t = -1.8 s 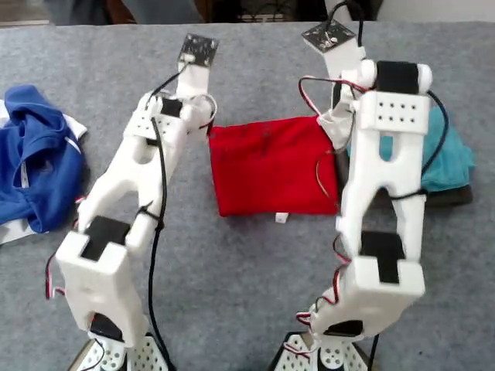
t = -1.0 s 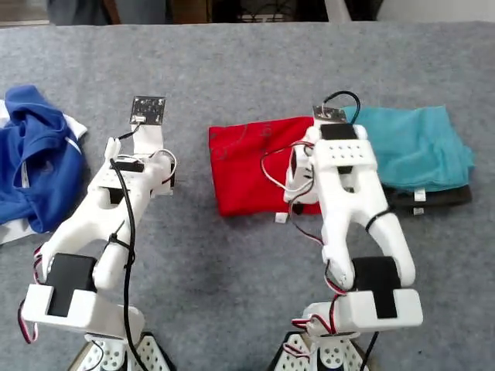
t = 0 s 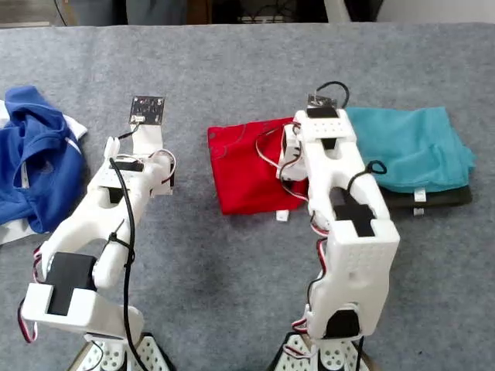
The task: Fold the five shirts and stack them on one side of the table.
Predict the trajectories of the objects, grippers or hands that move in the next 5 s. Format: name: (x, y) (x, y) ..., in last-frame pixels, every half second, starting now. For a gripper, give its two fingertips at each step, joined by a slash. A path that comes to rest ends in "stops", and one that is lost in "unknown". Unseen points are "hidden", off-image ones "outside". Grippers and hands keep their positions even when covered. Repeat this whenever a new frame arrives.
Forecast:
folded red shirt: (272, 164) (268, 155) (309, 150) (361, 147) (404, 145) (406, 148) stops
blue shirt with white print: (34, 162) (34, 162) (34, 162) (34, 162) (34, 162) (34, 162) (34, 162) (34, 162) (34, 162) (34, 159) (71, 162)
left gripper: (155, 192)/(162, 192) (155, 192)/(162, 192) (155, 192)/(162, 192) (155, 192)/(162, 192) (151, 190)/(158, 190) (128, 180)/(136, 180) (81, 177)/(93, 176) outside (0, 205)/(13, 197) (0, 191)/(7, 186) (41, 173)/(49, 173)
right gripper: (305, 177)/(311, 178) (305, 153)/(311, 153) (350, 145)/(356, 146) (406, 142)/(413, 144) (453, 139)/(459, 142) (461, 137)/(467, 139) (457, 136)/(468, 140) (453, 122)/(469, 127) (452, 110)/(470, 116) (416, 127)/(434, 129) (371, 142)/(387, 141)

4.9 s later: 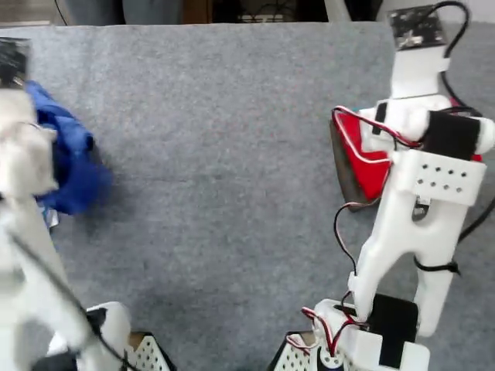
blue shirt with white print: (54, 153) (139, 196) (161, 210) (157, 210) (153, 209) (165, 194) (172, 186) stops
left gripper: (29, 171)/(36, 170) (90, 182)/(98, 184) (67, 193)/(82, 192) (52, 212)/(67, 208) (37, 230)/(51, 224) (62, 219)/(79, 216) (92, 217)/(110, 220) (110, 227)/(127, 232) (120, 226)/(137, 229) (119, 223)/(128, 224) (105, 184)/(111, 185)
right gripper: (374, 141)/(390, 140) (361, 148)/(376, 146) (270, 197)/(285, 190) (242, 223)/(253, 217) (214, 249)/(220, 243) (262, 187)/(268, 184) (291, 154)/(299, 152) (289, 166)/(303, 161) (288, 168)/(302, 163) (288, 168)/(302, 163) (281, 179)/(292, 174)

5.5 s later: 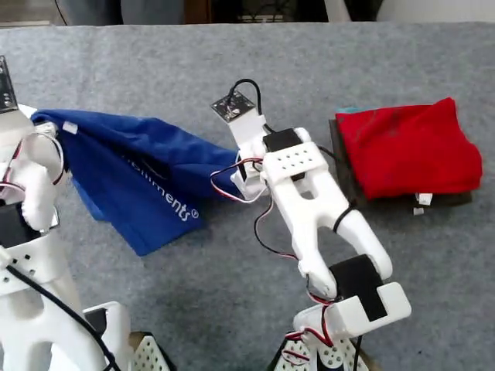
blue shirt with white print: (144, 176) (143, 184) (145, 183) (150, 180) (153, 178) (153, 178) (153, 178) (153, 179) (153, 179) (156, 171) (162, 152)
left gripper: (41, 131)/(47, 130) (44, 153)/(50, 151) (45, 154)/(51, 153) (47, 156)/(53, 154) (48, 157)/(54, 155) (48, 157)/(54, 155) (49, 158)/(55, 157) (50, 160)/(56, 158) (50, 160)/(56, 158) (48, 153)/(54, 151) (42, 137)/(48, 136)
right gripper: (244, 189)/(255, 182) (230, 198)/(241, 189) (226, 179)/(236, 173) (244, 145)/(252, 141) (275, 108)/(287, 106) (265, 123)/(281, 122) (238, 150)/(252, 149) (234, 150)/(245, 149) (234, 149)/(241, 148) (244, 134)/(250, 133) (266, 102)/(272, 102)

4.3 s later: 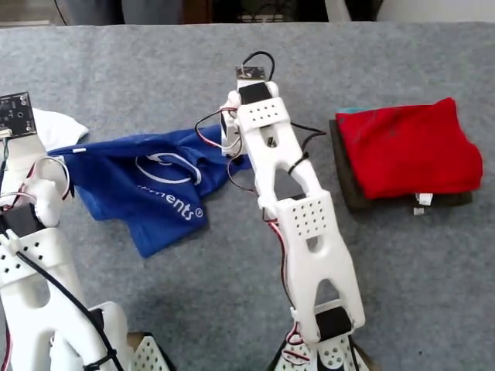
blue shirt with white print: (153, 179) (159, 160) (166, 142) (171, 122) (115, 160) (49, 213) (52, 216) (48, 234) (46, 236) (45, 238) (62, 222)
left gripper: (50, 160)/(56, 158) (45, 145)/(51, 143) (39, 129)/(45, 128) (18, 95)/(25, 93) (5, 96)/(9, 93) (0, 112)/(1, 110) outside outside outside outside outside
right gripper: (234, 148)/(240, 148) (256, 117)/(262, 117) (278, 86)/(284, 86) (312, 73)/(319, 73) (354, 77)/(368, 74) (374, 93)/(397, 87) (266, 174)/(286, 166) (157, 224)/(168, 212) (135, 225)/(143, 217) (113, 226)/(118, 221) (135, 200)/(140, 194)

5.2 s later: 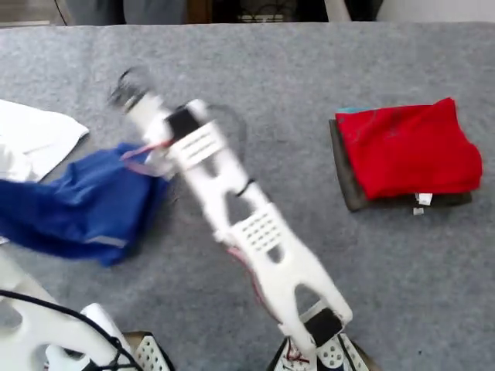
blue shirt with white print: (84, 203) (163, 160) (189, 145) (180, 153) (170, 163) stops
left gripper: outside (97, 193)/(104, 194) (78, 194)/(85, 193) (56, 212)/(62, 210) (43, 230)/(49, 227) (40, 233)/(46, 230) stops
right gripper: (160, 172)/(166, 167) (246, 118)/(252, 115) (264, 108)/(274, 103) (229, 116)/(242, 111) (174, 133)/(187, 124) (159, 118)/(169, 111) (148, 146)/(160, 138) (139, 166)/(150, 157) (130, 151)/(139, 142) (135, 133)/(147, 123) (206, 127)/(220, 118)

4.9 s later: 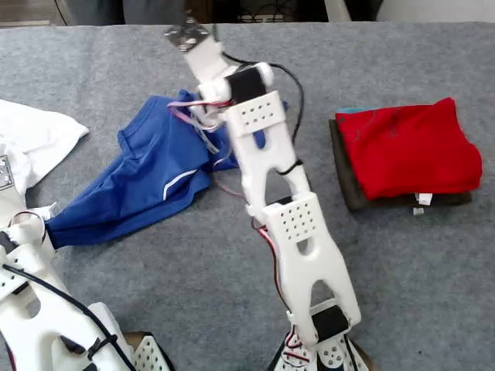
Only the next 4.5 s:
blue shirt with white print: (166, 162) (165, 165) (164, 168) (178, 198) (192, 229) stops
right gripper: (203, 124)/(217, 114) (219, 138)/(230, 131) (234, 153)/(242, 148) (281, 197)/(287, 192) (321, 230)/(329, 223) (320, 215)/(335, 205) (280, 202)/(294, 192) (243, 188)/(256, 179) (205, 175)/(217, 167) (208, 175)/(216, 169)

